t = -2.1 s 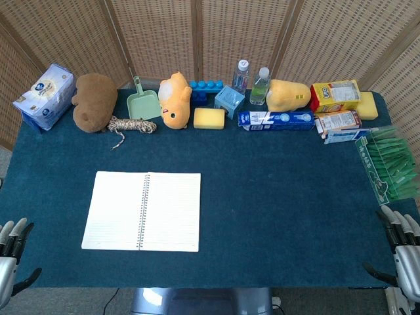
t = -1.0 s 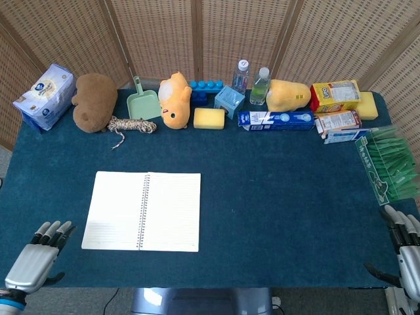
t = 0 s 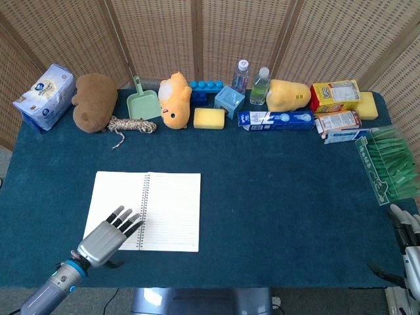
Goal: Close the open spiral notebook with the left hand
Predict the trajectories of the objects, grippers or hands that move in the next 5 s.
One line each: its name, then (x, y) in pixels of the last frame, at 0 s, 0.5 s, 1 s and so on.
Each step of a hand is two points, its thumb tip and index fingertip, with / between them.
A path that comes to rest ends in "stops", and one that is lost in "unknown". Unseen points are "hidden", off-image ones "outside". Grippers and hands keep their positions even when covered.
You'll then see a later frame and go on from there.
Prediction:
white spiral notebook: (143, 211) (143, 211) (140, 215) (125, 227) (113, 237) (110, 242) stops
left robot hand: (123, 262)/(143, 222) (130, 250)/(153, 212) (126, 256)/(149, 218) (109, 273)/(132, 232) (96, 286)/(120, 243) (86, 299)/(111, 257) (68, 312)/(90, 276) (72, 311)/(89, 278) (80, 308)/(97, 282) (79, 302)/(94, 282) (76, 292)/(86, 283)

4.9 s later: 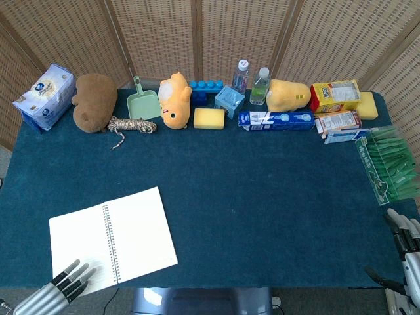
white spiral notebook: (112, 242) (114, 240) (114, 236) (121, 230) (144, 217) (157, 217) (159, 217) stops
left robot hand: (77, 293)/(87, 282) (73, 288)/(80, 285) (74, 275)/(90, 258) (83, 258)/(101, 238) (106, 245)/(127, 222) (124, 240)/(144, 215) (140, 234)/(161, 206) (152, 230)/(170, 201) (166, 228)/(186, 199) (167, 229)/(186, 201) (160, 229)/(179, 203)

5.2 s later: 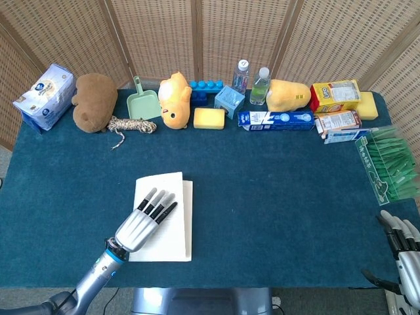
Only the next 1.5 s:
left robot hand: (159, 229)/(177, 203) (146, 224)/(163, 196) (140, 222)/(156, 193) (146, 236)/(165, 207)

